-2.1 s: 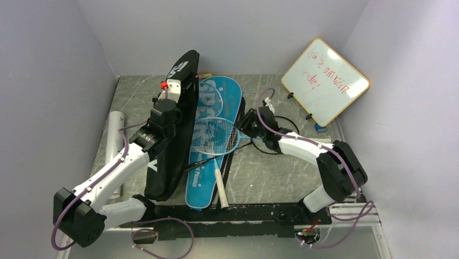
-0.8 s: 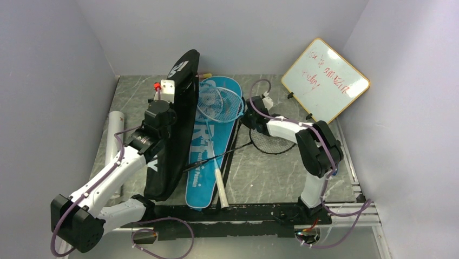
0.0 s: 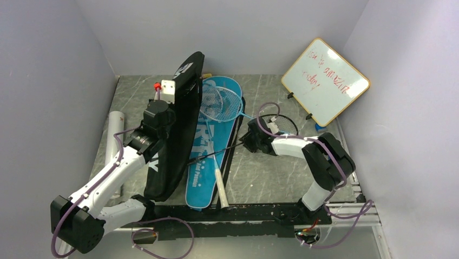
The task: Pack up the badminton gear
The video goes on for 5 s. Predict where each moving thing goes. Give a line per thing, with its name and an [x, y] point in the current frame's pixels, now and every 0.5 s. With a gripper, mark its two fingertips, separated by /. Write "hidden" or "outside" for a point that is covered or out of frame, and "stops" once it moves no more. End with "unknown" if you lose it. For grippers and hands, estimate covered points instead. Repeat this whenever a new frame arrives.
black racket bag: [177, 127] [176, 127] [180, 130] [189, 134] [195, 135] [199, 136] [203, 136] [205, 136] [211, 137] [217, 139] [212, 139]
black badminton racket: [245, 142] [244, 150] [244, 168] [243, 162] [236, 158] [228, 156] [219, 154] [213, 144] hidden hidden hidden
robot's left gripper: [165, 102]/[165, 102] [164, 102]/[164, 102] [170, 104]/[170, 104] [186, 111]/[186, 111] [193, 116]/[193, 116] [200, 117]/[200, 117] [207, 122]/[207, 122] [210, 126]/[210, 126] [212, 130]/[212, 130] [218, 129]/[219, 129] [206, 133]/[222, 141]
robot's right gripper: [241, 140]/[244, 144] [249, 144]/[249, 144] [250, 159]/[251, 159] [246, 150]/[246, 150] [238, 156]/[239, 156] [220, 154]/[220, 154] [215, 142]/[215, 142] [214, 126]/[214, 126] [223, 120]/[223, 120] [231, 114]/[233, 117] [234, 124]/[241, 131]

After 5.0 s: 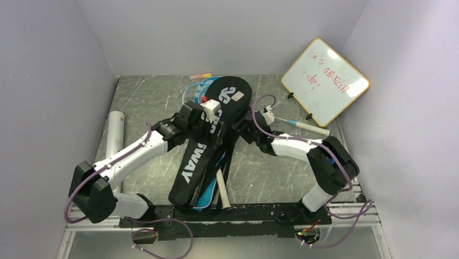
robot's left gripper: [206, 134]/[221, 142] [199, 147]/[213, 156] [203, 154]/[215, 162] [210, 160]/[211, 161] [212, 154]/[212, 154] [216, 157]/[216, 157] [215, 159]/[216, 159] [219, 157]/[220, 157] [220, 157]/[220, 157] [213, 159]/[213, 159] [212, 161]/[212, 161]
robot's right gripper: [233, 126]/[240, 133] [223, 148]/[226, 150] [221, 150]/[223, 151] [222, 154]/[224, 155] [213, 162]/[216, 163] [210, 166]/[214, 168] [208, 165]/[211, 166] [210, 162]/[212, 163] [209, 159]/[213, 161] [232, 138]/[238, 143] [254, 117]/[257, 120]

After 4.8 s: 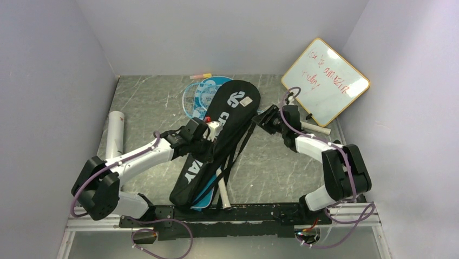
robot's left gripper: [212, 161]/[212, 161] [211, 164]/[213, 165] [211, 166]/[214, 168] [209, 163]/[216, 168] [213, 144]/[227, 155] [216, 149]/[228, 159] [214, 153]/[215, 153] [211, 150]/[211, 150] [211, 148]/[211, 148] [215, 150]/[215, 150] [216, 150]/[216, 150]
robot's right gripper: [252, 119]/[257, 123] [251, 117]/[257, 123] [244, 119]/[249, 124] [244, 122]/[244, 122] [245, 118]/[245, 119] [246, 119]/[247, 120] [246, 119]/[247, 120] [266, 114]/[273, 120] [267, 125]/[274, 130] [243, 141]/[250, 145] [238, 142]/[242, 146]

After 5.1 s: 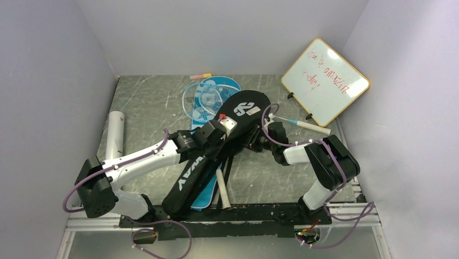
robot's left gripper: [216, 150]/[216, 150] [215, 151]/[221, 156] [216, 153]/[228, 164] [214, 153]/[218, 157] [215, 154]/[215, 154] [214, 152]/[214, 152] [214, 152]/[215, 152] [216, 153]/[216, 153] [216, 153]/[217, 153] [215, 153]/[215, 153] [211, 157]/[212, 157]
robot's right gripper: [238, 141]/[240, 143] [239, 136]/[239, 136] [238, 134]/[238, 135] [238, 133]/[238, 134] [239, 130]/[243, 133] [271, 115]/[274, 118] [268, 118]/[272, 119] [265, 117]/[269, 117] [264, 116]/[265, 116] [256, 124]/[256, 124] [234, 138]/[234, 137]

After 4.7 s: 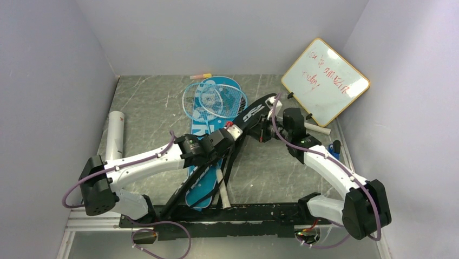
robot's right gripper: [246, 132]/[246, 132] [230, 139]/[231, 138] [246, 135]/[250, 133] [241, 131]/[248, 130] [247, 125]/[257, 128] [251, 127]/[256, 129] [250, 132]/[251, 132] [252, 133]/[253, 133] stops

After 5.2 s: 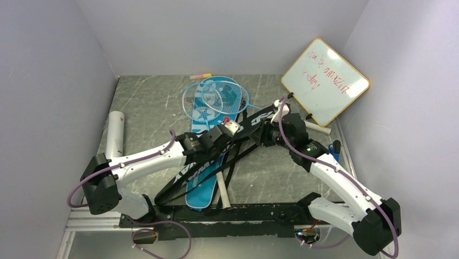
black racket bag: [219, 152] [221, 152] [221, 152] [222, 152] [222, 152] [223, 152] [223, 152] [226, 151] [226, 150] [227, 148] [227, 142]
robot's left gripper: [215, 150]/[215, 150] [215, 150]/[215, 150] [214, 150]/[214, 151] [214, 150]/[215, 151] [214, 151]/[215, 151] [213, 151]/[214, 151] [212, 152]/[213, 152] [217, 152]/[217, 152] [219, 150]/[219, 150] [219, 150]/[219, 150] [219, 141]/[229, 147]
robot's right gripper: [250, 135]/[256, 134] [249, 137]/[255, 136] [250, 139]/[254, 139] [251, 141]/[259, 140] [250, 141]/[254, 141] [249, 143]/[249, 143] [237, 153]/[238, 153] [226, 157]/[230, 157] [252, 135]/[263, 143] [258, 133]/[258, 133] [256, 119]/[256, 119]

